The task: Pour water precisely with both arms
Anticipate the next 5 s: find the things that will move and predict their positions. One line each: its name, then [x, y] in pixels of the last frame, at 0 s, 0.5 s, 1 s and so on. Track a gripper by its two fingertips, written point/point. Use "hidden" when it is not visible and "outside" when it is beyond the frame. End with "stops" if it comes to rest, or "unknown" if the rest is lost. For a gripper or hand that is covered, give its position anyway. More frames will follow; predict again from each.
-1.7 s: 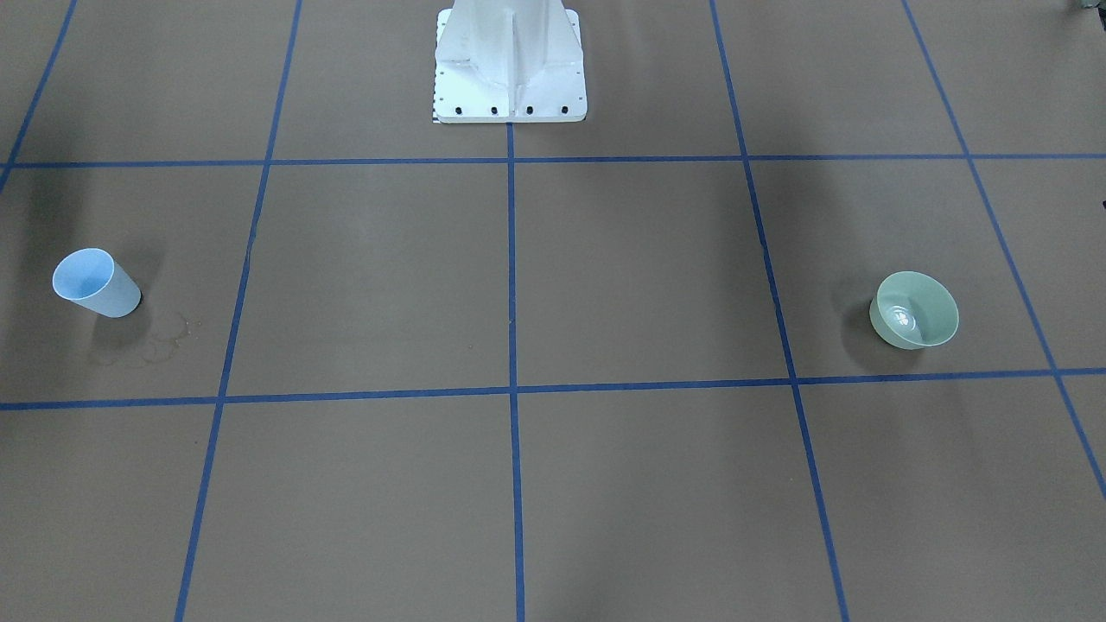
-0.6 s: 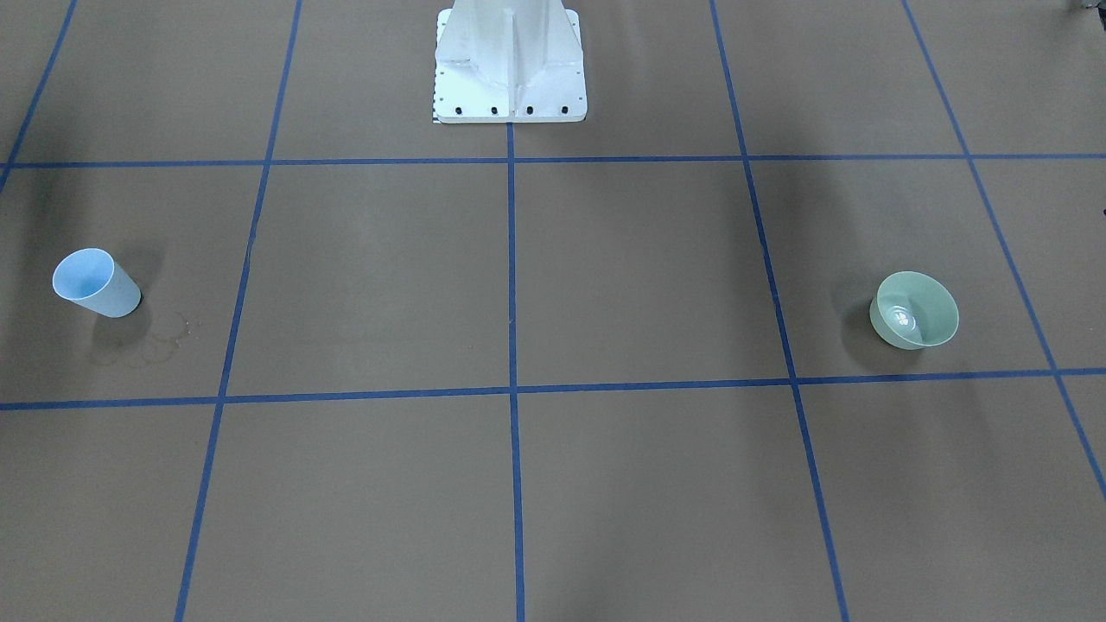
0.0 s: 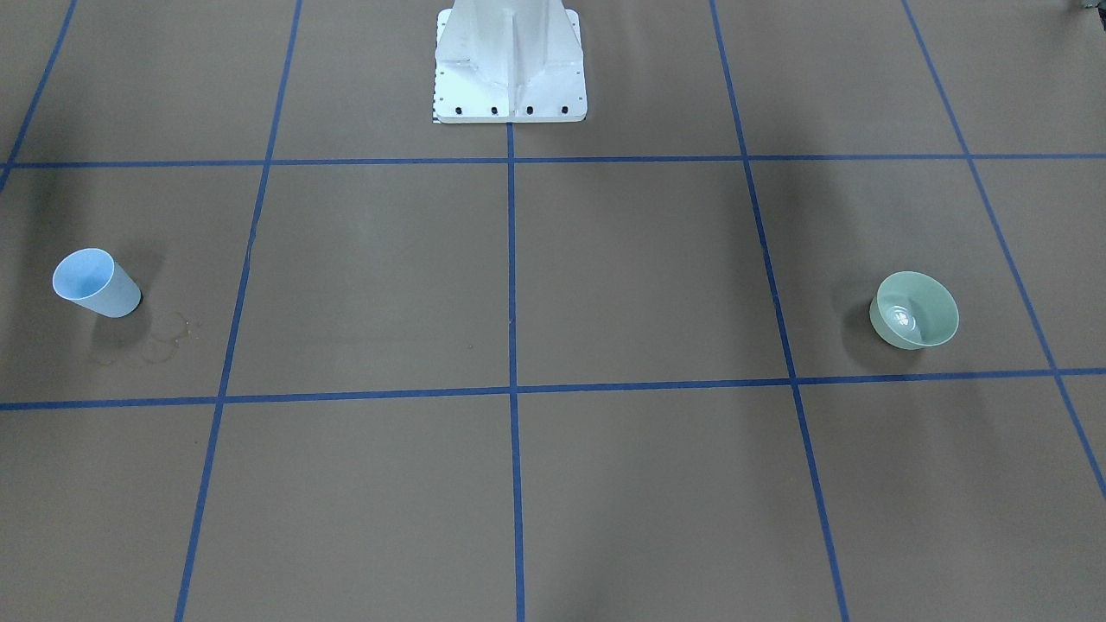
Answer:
pale green bowl: [914, 309] [914, 309] [914, 309] [914, 309] [914, 309] [914, 309] [914, 309] [877, 308] [770, 301] [653, 293] [537, 285]
robot's left gripper: outside outside/[1104, 221] [1100, 248]/[1042, 245] [1033, 290]/[979, 286] [988, 310]/[935, 305] [969, 312]/[926, 308] [956, 316]/[928, 314] [909, 311]/[907, 311] [748, 292]/[747, 292] [578, 278]/[577, 278] [550, 278]/[549, 278]

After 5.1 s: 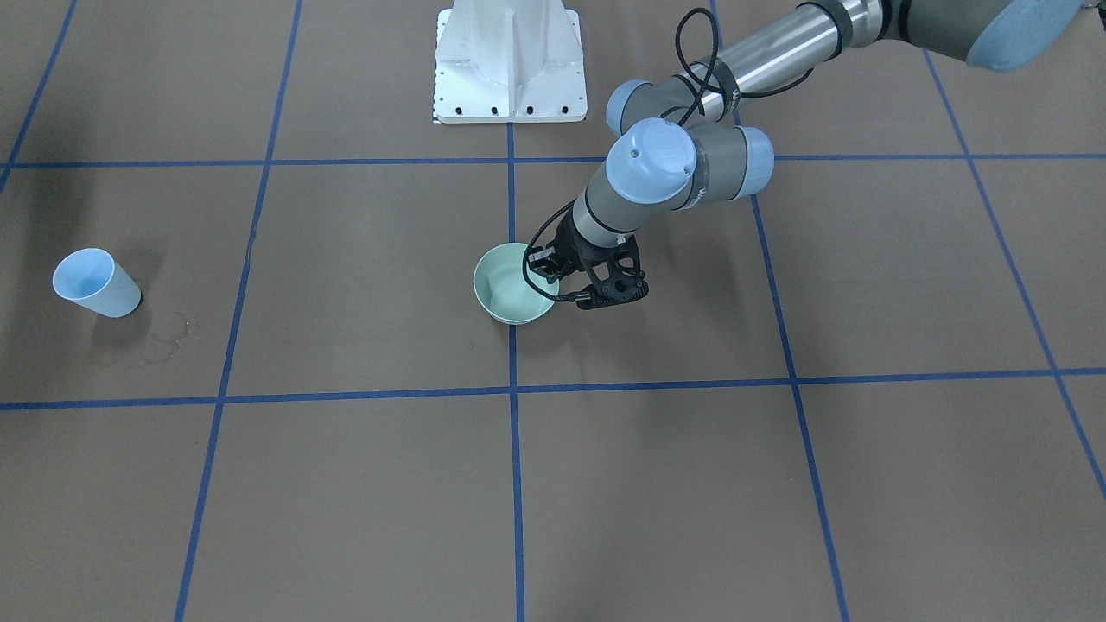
robot's left gripper: [549, 279]/[547, 279] [546, 280]/[545, 280] [546, 279]/[544, 279] [556, 275]/[526, 278] [551, 259]/[511, 261] [554, 259]/[513, 260] [562, 264]/[521, 266] stops
robot's right gripper: outside outside outside outside outside [13, 197]/outside [41, 204]/outside [77, 224]/[12, 258] [108, 232]/[46, 263] [122, 247]/[62, 277] [117, 260]/[54, 289]

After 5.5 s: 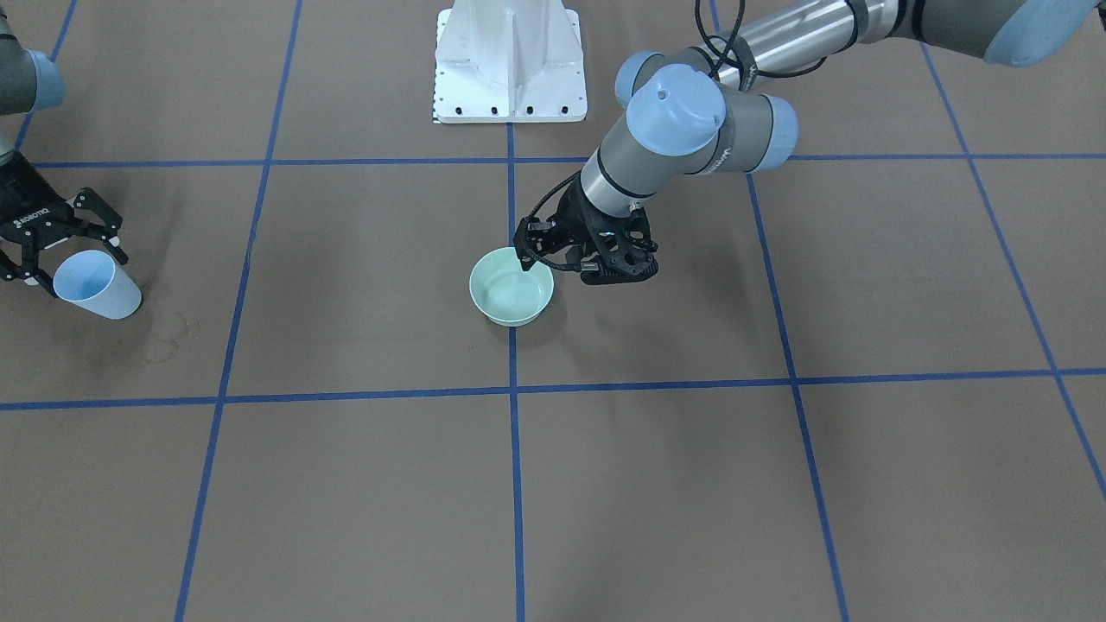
light blue cup: [97, 283] [97, 283] [97, 283] [96, 285] [95, 287] [94, 289] [96, 290] [124, 292] [185, 298] [269, 285] [362, 266]
robot's left gripper: [564, 264]/[522, 266] [568, 264]/[526, 266] [567, 263]/[525, 265] [567, 262]/[525, 264] [566, 260]/[524, 261] [569, 257]/[527, 258] [572, 257]/[530, 258] [572, 257]/[530, 258] [596, 263]/[554, 266] [689, 267]/[650, 268] [741, 276]/[703, 277]
robot's right gripper: [121, 265]/[59, 295] [127, 270]/[65, 300] [128, 274]/[69, 303] [126, 279]/[68, 308] [127, 282]/[70, 311] [126, 284]/[68, 314] [127, 285]/[73, 314] [141, 290]/[95, 316] [206, 302]/[158, 326] [326, 280]/[279, 301] [433, 239]/[390, 255]

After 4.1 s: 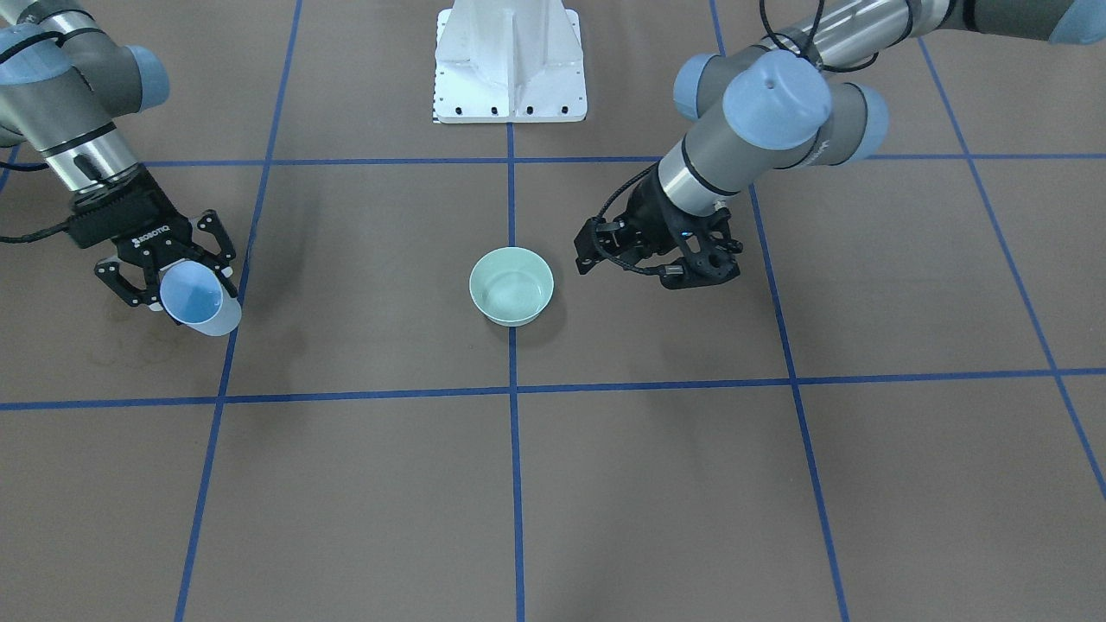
light blue cup: [200, 299] [293, 280] [386, 261] [458, 249] [464, 255] [470, 261] [471, 266] [469, 271] [462, 272] [438, 263] [415, 255]
robot's left gripper: [616, 266]/[576, 269] [709, 269]/[670, 270] [750, 278]/[712, 279] [769, 279]/[732, 281] [778, 279]/[741, 281] [833, 276]/[797, 276] [863, 273]/[827, 273] stops
robot's right gripper: [229, 300]/[180, 324] [366, 266]/[319, 285] [443, 238]/[403, 254] [482, 244]/[448, 263] [492, 242]/[465, 265] [484, 255]/[466, 280] [478, 257]/[472, 285] [470, 264]/[475, 295] [461, 274]/[480, 306] [463, 274]/[484, 304] [447, 260]/[441, 281]

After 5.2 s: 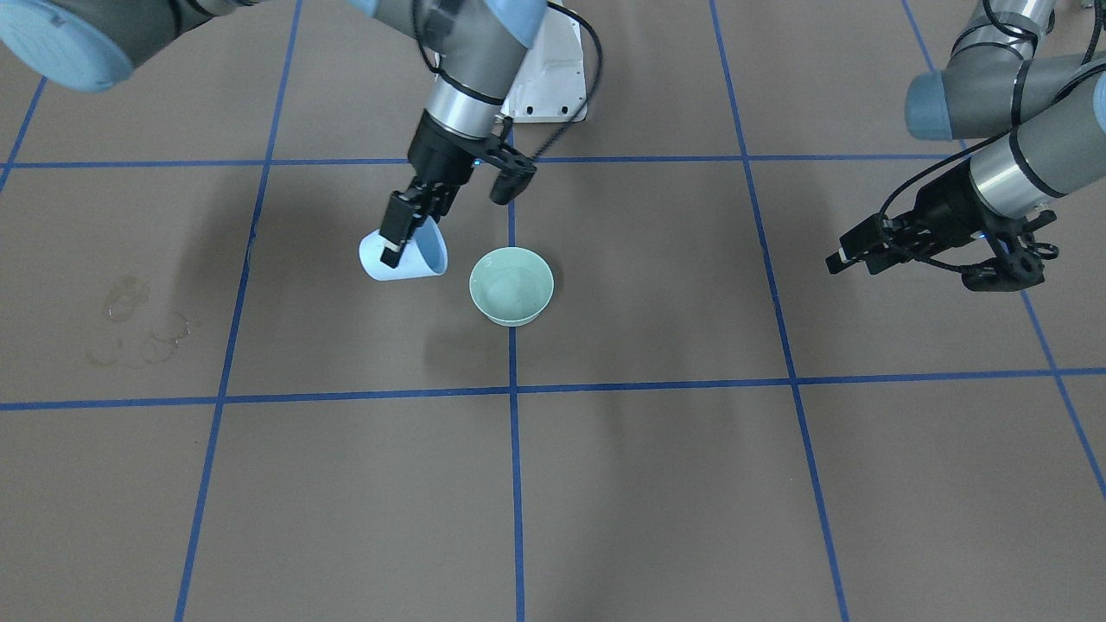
light blue cup: [404, 251] [277, 249] [173, 253] [115, 265] [67, 275] [72, 276] stops
robot's right gripper: [412, 249]/[387, 266] [307, 253]/[259, 270] [199, 259]/[141, 274] [138, 275]/[84, 290] [96, 279]/[44, 293] [82, 284]/[32, 298] [107, 282]/[59, 297] [110, 282]/[62, 297] [108, 285]/[60, 300] [107, 286]/[59, 301] [112, 278]/[46, 298]

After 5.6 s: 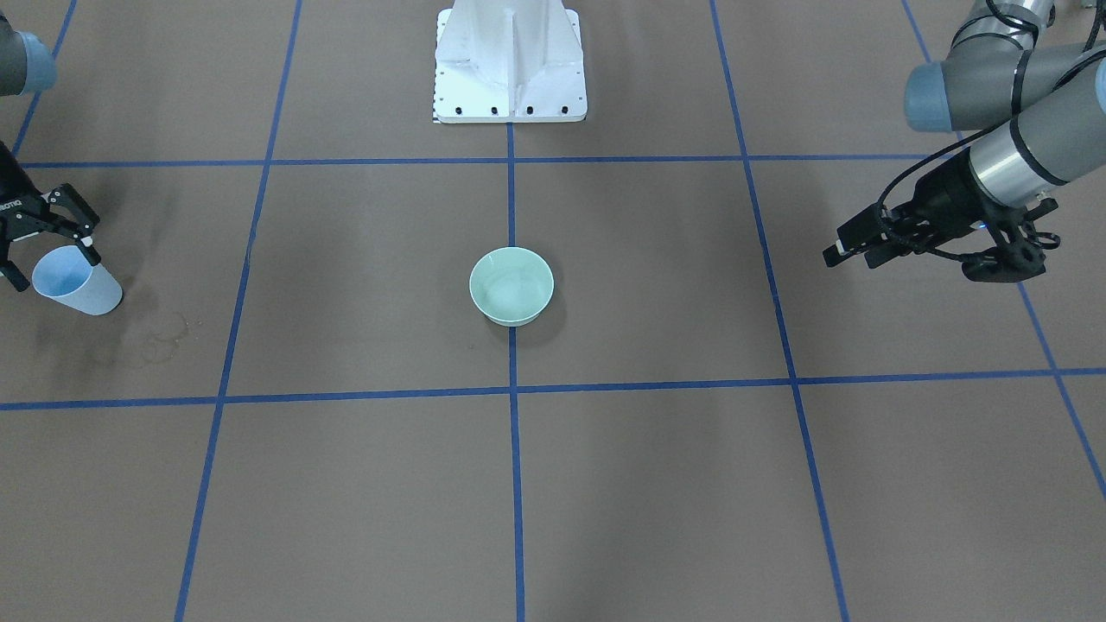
pale green bowl: [512, 287] [512, 287] [512, 287] [512, 287] [512, 287] [512, 287] [534, 283] [640, 263] [745, 243] [820, 242] [883, 248]
robot's left gripper: [864, 264]/[826, 262] [852, 263]/[813, 262] [763, 267]/[720, 268] [664, 282]/[617, 281] [588, 290]/[540, 289] [568, 292]/[525, 292] [551, 292]/[535, 292] [569, 284]/[567, 284] [752, 255]/[750, 255] [885, 249]/[883, 249] [920, 254]/[919, 253]
robot's right gripper: [96, 267]/[28, 290] [45, 265]/outside outside outside outside outside outside outside stops

